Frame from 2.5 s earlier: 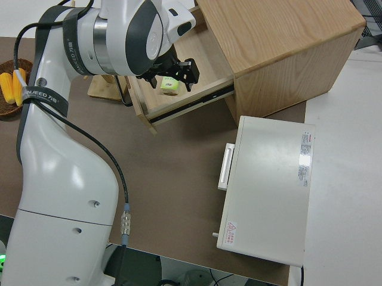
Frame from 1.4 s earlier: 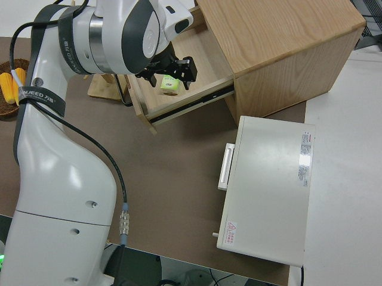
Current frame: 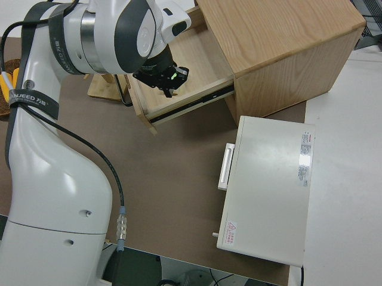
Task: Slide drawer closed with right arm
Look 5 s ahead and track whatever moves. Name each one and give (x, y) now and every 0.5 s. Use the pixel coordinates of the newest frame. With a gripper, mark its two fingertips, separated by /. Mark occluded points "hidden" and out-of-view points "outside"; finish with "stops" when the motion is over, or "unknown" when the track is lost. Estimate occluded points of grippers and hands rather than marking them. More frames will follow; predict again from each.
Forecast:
wooden drawer with black handle: (178, 68) (178, 68) (178, 68) (178, 68) (178, 68) (178, 68) (178, 68) (178, 68) (180, 67) (189, 63) (202, 58)
small green carton: (171, 81) (171, 81) (171, 81) (171, 81) (171, 81) (171, 81) (171, 81) (171, 81) (173, 80) (182, 76) (195, 71)
black robot gripper: (168, 97)/(171, 97) (142, 94)/(145, 93) (118, 92)/(120, 90) (97, 92)/(100, 90) (80, 92)/(84, 89) (90, 94)/(93, 91) (100, 94)/(102, 92) (108, 92)/(110, 90) (117, 90)/(119, 87) (127, 87)/(129, 84) (141, 84)/(144, 82)

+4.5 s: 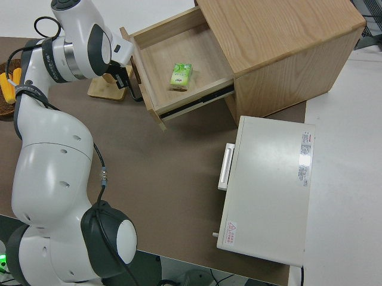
wooden drawer with black handle: (188, 64) (201, 58) (215, 52) (229, 46) (243, 40) (252, 36) (258, 34) (260, 33) stops
small green carton: (181, 77) (194, 71) (206, 66) hidden hidden hidden hidden hidden hidden hidden hidden
black robot gripper: (126, 87)/(128, 85) (140, 84)/(143, 82) (155, 82)/(157, 80) (170, 80)/(173, 78) (185, 79)/(188, 76) (197, 78)/(200, 75) (205, 78)/(208, 75) (207, 78)/(210, 75) (209, 78)/(212, 76) (184, 80)/(187, 78) (159, 82)/(162, 81)

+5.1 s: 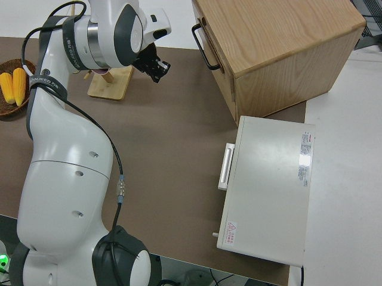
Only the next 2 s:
black robot gripper: (156, 82)/(158, 81) (166, 95)/(169, 94) (166, 100)/(173, 99) (164, 102)/(176, 102) (161, 104)/(179, 105)

